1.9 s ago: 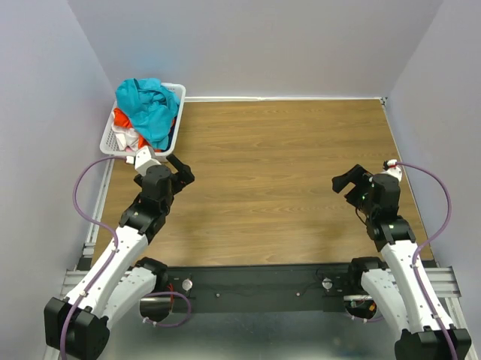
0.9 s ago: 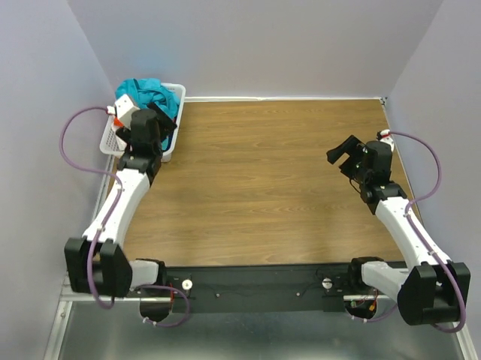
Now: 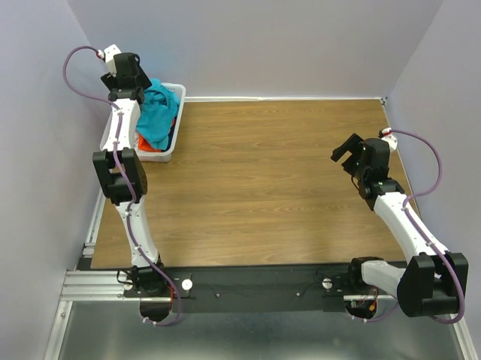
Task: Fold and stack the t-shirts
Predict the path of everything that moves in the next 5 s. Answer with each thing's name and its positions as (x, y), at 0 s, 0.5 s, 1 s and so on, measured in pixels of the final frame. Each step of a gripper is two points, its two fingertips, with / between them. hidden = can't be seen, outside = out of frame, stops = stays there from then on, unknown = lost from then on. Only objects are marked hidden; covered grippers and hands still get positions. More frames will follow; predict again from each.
teal t-shirt: (148, 110) (148, 110) (149, 97) (193, 94) (248, 175) (262, 200) (263, 202) (263, 202) (264, 199) (259, 154) (250, 107)
robot's left gripper: (120, 93)/(138, 80) (131, 90)/(131, 90) (115, 44)/(115, 44) (173, 25)/(173, 25) (234, 91)/(246, 93) (200, 170)/(224, 163) (193, 194)/(214, 185) (207, 191)/(214, 188) (212, 183)/(212, 183) (194, 106)/(194, 106) (154, 64)/(154, 64)
robot's right gripper: (336, 150)/(356, 164) (337, 151)/(358, 165) (336, 151)/(356, 165) (337, 148)/(357, 161) (342, 143)/(363, 155) (323, 157)/(343, 167) (286, 166)/(309, 172) (283, 164)/(304, 171) (293, 160)/(294, 160) (324, 103)/(324, 103) (348, 73)/(348, 73)

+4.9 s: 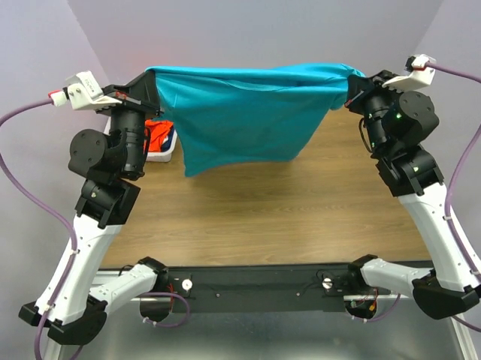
teal t-shirt: (248, 112) (256, 84) (261, 90) (260, 143) (259, 160) (259, 160) (264, 165) (266, 169) (268, 172) (278, 169) (288, 164)
robot's left gripper: (151, 69)/(151, 69) (169, 24)/(169, 24) (166, 21)/(166, 21) (194, 196)/(203, 191) (193, 179)/(213, 167) (211, 178)/(232, 171) (244, 204)/(265, 202) (296, 197)/(316, 203) (217, 185)/(240, 179) (184, 192)/(204, 178) (190, 194)/(208, 182)
robot's right gripper: (351, 75)/(351, 75) (343, 39)/(343, 39) (355, 39)/(356, 39) (323, 179)/(336, 184) (321, 172)/(343, 185) (308, 179)/(329, 190) (301, 154)/(322, 163) (284, 127)/(303, 130) (287, 160)/(309, 165) (291, 184)/(313, 192) (320, 153)/(340, 164)

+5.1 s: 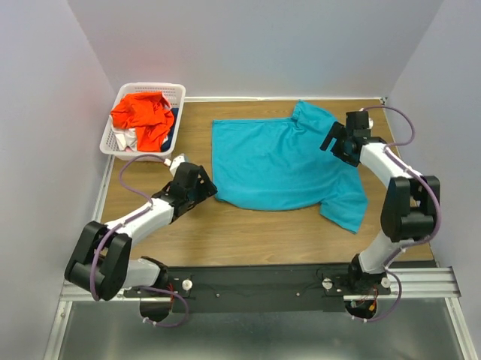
teal t-shirt: (288, 164) (288, 164) (285, 164) (283, 164) (283, 161) (277, 152) (297, 167) (291, 209) (284, 221) stops
robot's left gripper: (198, 197)/(216, 186) (221, 196)/(224, 194) (220, 196)/(220, 196) (217, 190)/(217, 190) (216, 186)/(216, 186) (204, 127)/(204, 127) (172, 108)/(172, 108) (211, 162)/(226, 157) (209, 185)/(226, 179) (215, 199)/(232, 194) (222, 202)/(233, 199)
robot's right gripper: (323, 149)/(344, 160) (331, 169)/(352, 183) (334, 192)/(354, 209) (332, 217)/(349, 236) (340, 210)/(340, 210) (389, 122)/(389, 122) (446, 96)/(446, 96) (350, 155)/(350, 155) (341, 163)/(341, 163) stops

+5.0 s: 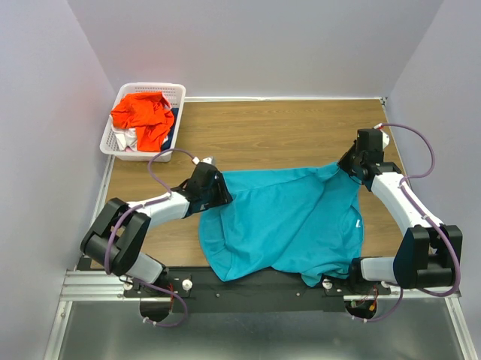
teal t-shirt: (284, 221) (284, 221) (285, 221) (285, 221) (285, 214) (288, 144) (292, 138) (292, 166) (277, 202) stops
robot's left gripper: (222, 201)/(233, 198) (225, 200)/(232, 197) (230, 200)/(236, 198) (233, 190)/(233, 190) (219, 175)/(219, 175) (179, 106)/(179, 106) (142, 91)/(142, 91) (183, 78)/(183, 78) (202, 136)/(220, 130) (211, 132)/(233, 125) (222, 178)/(244, 174)
robot's right gripper: (341, 163)/(341, 163) (341, 163)/(341, 163) (341, 163)/(341, 163) (341, 163)/(341, 163) (347, 154)/(347, 154) (395, 90)/(395, 90) (449, 74)/(449, 74) (396, 70)/(396, 70) (325, 131)/(342, 139) (319, 130)/(341, 139) (306, 146)/(326, 155)

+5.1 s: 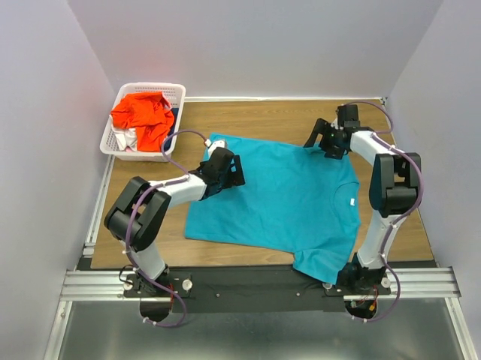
teal t-shirt: (277, 201) (277, 201) (277, 200) (277, 200) (278, 193) (280, 173) stops
robot's left gripper: (220, 182)/(243, 177) (220, 184)/(242, 179) (217, 183)/(239, 178) (214, 169)/(237, 163) (208, 163)/(230, 157) (207, 149)/(228, 143) (206, 149)/(227, 143) (197, 177)/(220, 167) (196, 218)/(210, 210) (201, 216)/(205, 214) (201, 212)/(201, 212)
robot's right gripper: (305, 146)/(324, 155) (302, 125)/(320, 134) (312, 118)/(332, 127) (320, 162)/(342, 170) (317, 157)/(338, 164) (312, 134)/(332, 142) (309, 127)/(329, 134) (328, 134)/(349, 146) (329, 155)/(349, 168) (329, 155)/(349, 169) (324, 168)/(345, 181)

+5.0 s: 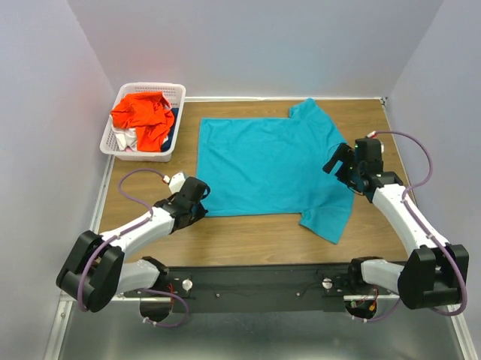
teal t-shirt: (280, 169) (274, 168) (273, 168) (271, 172) (271, 172) (271, 166) (270, 162) (268, 159) stops
robot's left gripper: (201, 212)/(201, 212) (191, 207)/(191, 207) (190, 206)/(190, 206) (188, 207)/(188, 207) (188, 206)/(188, 206) (193, 185)/(193, 185) (191, 173)/(191, 173) (192, 166)/(192, 166) (190, 165)/(190, 165) (183, 166)/(196, 158) (189, 156)/(210, 143)
robot's right gripper: (323, 168)/(345, 181) (296, 223)/(320, 226) (303, 236)/(318, 237) (309, 241)/(309, 241) (306, 232)/(306, 232) (311, 193)/(311, 193) (312, 177)/(312, 177) (309, 165)/(309, 165) (310, 155)/(310, 155) (304, 150)/(314, 147) (298, 155)/(323, 153)

